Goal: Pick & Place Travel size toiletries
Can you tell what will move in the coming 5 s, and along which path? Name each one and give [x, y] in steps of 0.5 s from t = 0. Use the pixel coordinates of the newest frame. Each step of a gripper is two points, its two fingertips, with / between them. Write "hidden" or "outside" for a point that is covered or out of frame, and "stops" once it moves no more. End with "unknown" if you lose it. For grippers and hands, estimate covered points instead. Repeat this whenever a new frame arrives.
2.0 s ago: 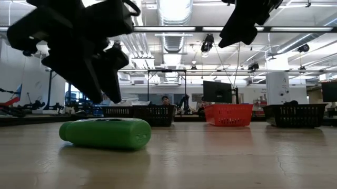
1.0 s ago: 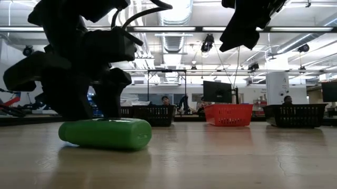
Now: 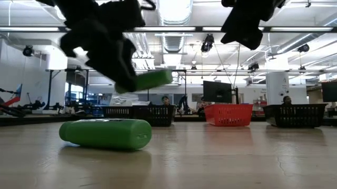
green travel-size bottle: [144, 81] [168, 45] [180, 29] [182, 28] [182, 30] [181, 32] [182, 33] [197, 43] [248, 62] [286, 85] hidden
robot's left gripper: [137, 88]/[133, 90] [163, 48]/[165, 51] [172, 35]/[175, 37] [173, 35]/[178, 36] [172, 38]/[177, 38] [172, 39]/[176, 40] [172, 39]/[176, 40] [170, 40]/[178, 39] [148, 47]/[154, 48] [140, 56]/[146, 59] [136, 64]/[141, 66]
robot's right gripper: [223, 34]/[223, 43] [204, 18]/[209, 36] [202, 14]/[208, 35] [198, 8]/[204, 30] [184, 12]/[191, 35] [183, 16]/[190, 37] [184, 23]/[189, 35] [193, 37]/[197, 45] [253, 55]/[258, 56] [293, 78]/[299, 77] [295, 95]/[307, 92]

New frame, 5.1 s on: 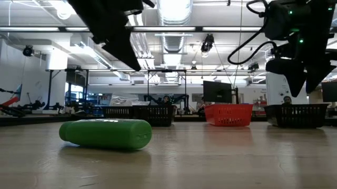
green travel-size bottle: [106, 133] [106, 133] [106, 133] [111, 121] [121, 98] [132, 75] [167, 45] [176, 47] [184, 46] stops
robot's left gripper: [135, 65]/[140, 67] [100, 85]/[72, 81] [116, 89]/[82, 84] [113, 126]/[75, 132] [112, 139]/[88, 145] [125, 90]/[119, 90] [163, 49]/[164, 50] [172, 49]/[174, 50] [180, 52]/[182, 53] stops
robot's right gripper: [295, 96]/[308, 92] [270, 90]/[284, 89] [266, 90]/[281, 91] [265, 90]/[281, 91] [266, 90]/[279, 91] [243, 68]/[253, 78] [208, 18]/[215, 43] [202, 13]/[211, 44] [196, 24]/[206, 53] [194, 27]/[204, 55] [194, 32]/[202, 52]

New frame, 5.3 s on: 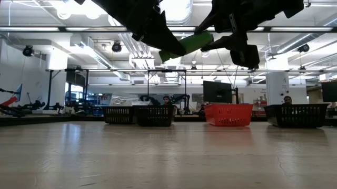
green travel-size bottle: [186, 46] [191, 57] [233, 66] [286, 74] [300, 90] [298, 95] hidden hidden hidden hidden hidden
robot's left gripper: [181, 52]/[183, 52] [179, 54]/[184, 50] [135, 76]/[137, 76] [107, 101]/[107, 106] [99, 115]/[97, 117] [103, 90]/[103, 85] [102, 70]/[103, 60] [103, 45]/[104, 30] [88, 31]/[84, 12] [74, 19]/outside [80, 41]/[72, 24]
robot's right gripper: [195, 36]/[201, 51] [197, 44]/[201, 53] [238, 59]/[243, 64] [292, 66]/[298, 66] [303, 82]/[311, 82] [298, 93]/[309, 91] [284, 92]/[303, 90] [247, 51]/[262, 55] [231, 29]/[243, 45] outside/[241, 31] outside/[260, 24]

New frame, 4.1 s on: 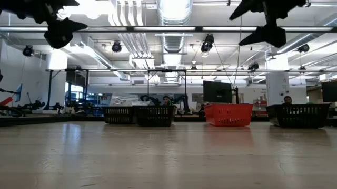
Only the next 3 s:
robot's left gripper: [87, 30]/[82, 10] [73, 22]/outside [83, 48]/[78, 34] [84, 71]/[83, 60] [84, 71]/[83, 60] [90, 60]/[88, 46] [90, 59]/[89, 46]
robot's right gripper: [230, 24]/[240, 45] [251, 1]/[245, 32] outside/[262, 23] stops

